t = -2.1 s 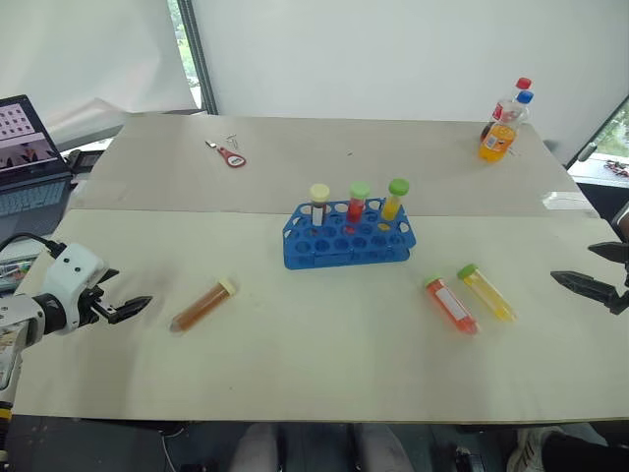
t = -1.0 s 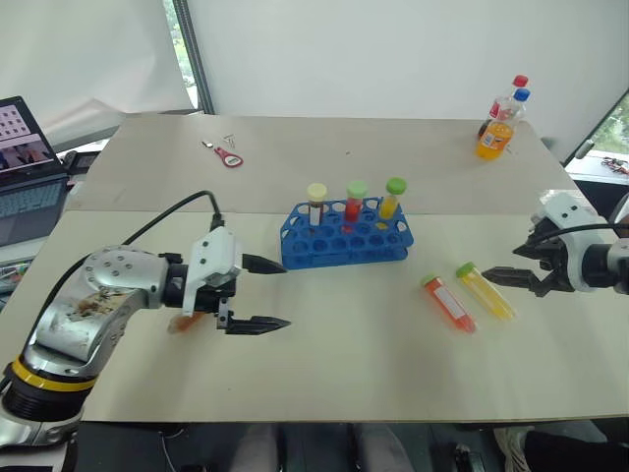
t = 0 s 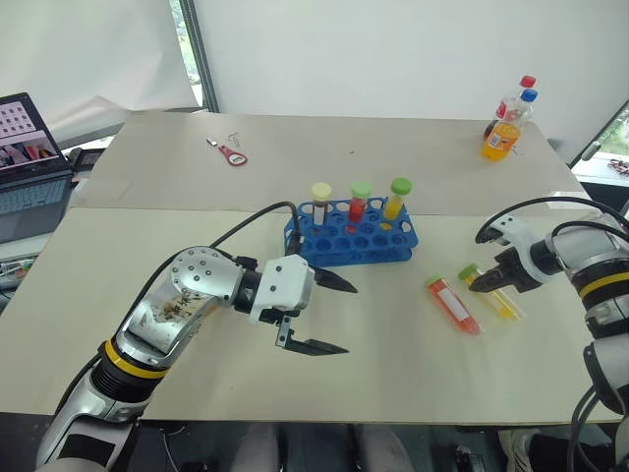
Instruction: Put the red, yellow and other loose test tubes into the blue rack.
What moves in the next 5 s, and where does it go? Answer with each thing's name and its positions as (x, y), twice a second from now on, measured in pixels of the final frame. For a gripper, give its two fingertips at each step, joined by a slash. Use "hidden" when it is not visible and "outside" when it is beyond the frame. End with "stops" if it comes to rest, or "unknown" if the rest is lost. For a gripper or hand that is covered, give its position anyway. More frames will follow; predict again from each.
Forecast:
yellow test tube with green cap: (490, 293) (430, 221) (410, 204) (403, 213) (404, 223) (403, 231) stops
red test tube with green cap: (454, 305) (457, 306) (455, 305) (453, 304) (451, 304) (452, 304) (454, 306) (455, 305) (451, 301) (425, 284) (380, 223)
left gripper: (359, 292)/(350, 351) (335, 258)/(341, 311) (328, 249)/(340, 298) (325, 244)/(339, 292) (327, 242)/(342, 289) (329, 251)/(342, 299) (321, 290)/(320, 344) (333, 294)/(335, 350) (339, 296)/(342, 352) (331, 288)/(334, 344) (310, 246)/(329, 290)
right gripper: (488, 272)/(469, 288) (429, 202)/(414, 209) (414, 187)/(398, 190) (412, 197)/(393, 200) (421, 215)/(397, 217) (448, 244)/(416, 258) (479, 268)/(451, 287) (463, 278)/(441, 296) (449, 281)/(430, 298) (423, 265)/(406, 281) (391, 206)/(365, 214)

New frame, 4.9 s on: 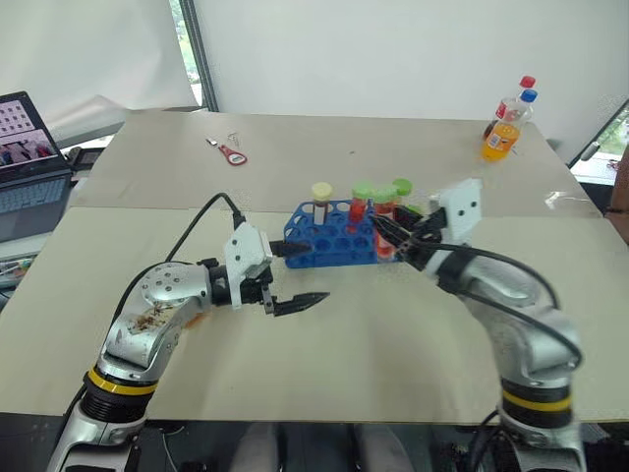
red test tube with green cap: (384, 225) (361, 213) (362, 219) (361, 228) (361, 231) (371, 232) stops
brown test tube with cream cap: (205, 304) (205, 304) (203, 304) (200, 306) (201, 305) (209, 300) (208, 297) (259, 258) (312, 221) (343, 213) (343, 214)
left gripper: (313, 248)/(330, 293) (302, 237)/(322, 280) (306, 234)/(329, 274) (283, 225)/(305, 266) (233, 240)/(249, 281) (198, 280)/(211, 316) (212, 281)/(223, 303) (262, 243)/(274, 261) (312, 206)/(326, 222) (340, 199)/(357, 211) (340, 202)/(360, 211)
right gripper: (395, 206)/(370, 216) (374, 202)/(348, 206) (375, 209)/(351, 211) (383, 224)/(354, 233) (394, 252)/(367, 279) (390, 287)/(379, 332) (387, 286)/(375, 331) (411, 280)/(393, 320) (428, 277)/(402, 313) (437, 282)/(407, 313) (446, 267)/(413, 295)

